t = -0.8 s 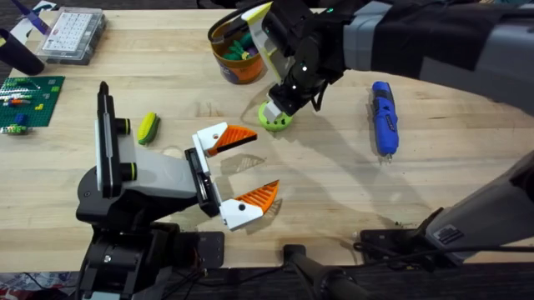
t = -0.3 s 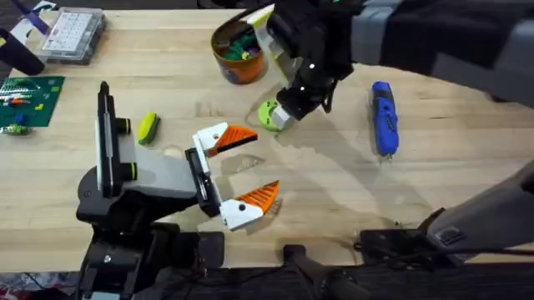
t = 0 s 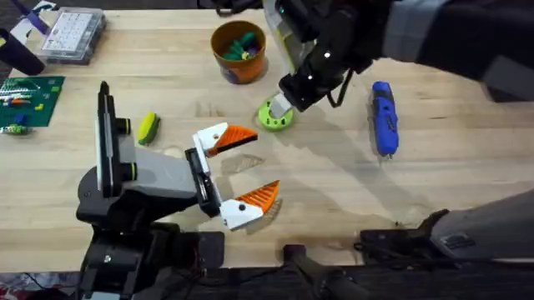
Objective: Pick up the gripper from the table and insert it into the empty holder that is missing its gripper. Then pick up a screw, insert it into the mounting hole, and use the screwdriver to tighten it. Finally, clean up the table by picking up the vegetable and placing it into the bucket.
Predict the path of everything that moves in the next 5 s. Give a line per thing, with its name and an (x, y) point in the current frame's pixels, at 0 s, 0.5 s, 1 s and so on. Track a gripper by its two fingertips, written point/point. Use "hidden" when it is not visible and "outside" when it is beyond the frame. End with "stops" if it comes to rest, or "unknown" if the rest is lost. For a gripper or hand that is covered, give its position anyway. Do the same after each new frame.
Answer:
robot's right gripper: (283, 110)/(301, 97) (290, 127)/(307, 116) (284, 120)/(301, 109) (274, 121)/(292, 111) (274, 128)/(290, 117) stops

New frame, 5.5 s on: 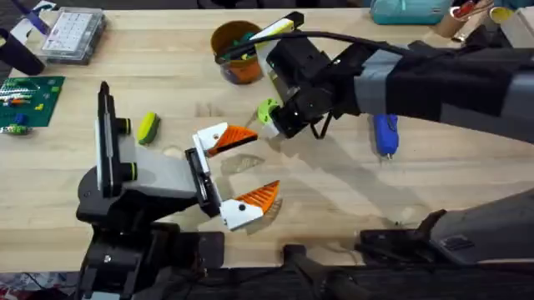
robot's right gripper: (274, 128)/(287, 119) (275, 125)/(285, 117) (277, 124)/(283, 120) (279, 123)/(281, 121) (280, 122)/(280, 122) (280, 111)/(280, 111) (289, 80)/(289, 80) (294, 48)/(294, 48) (264, 63)/(264, 63) (233, 67)/(233, 67) (218, 95)/(218, 95)

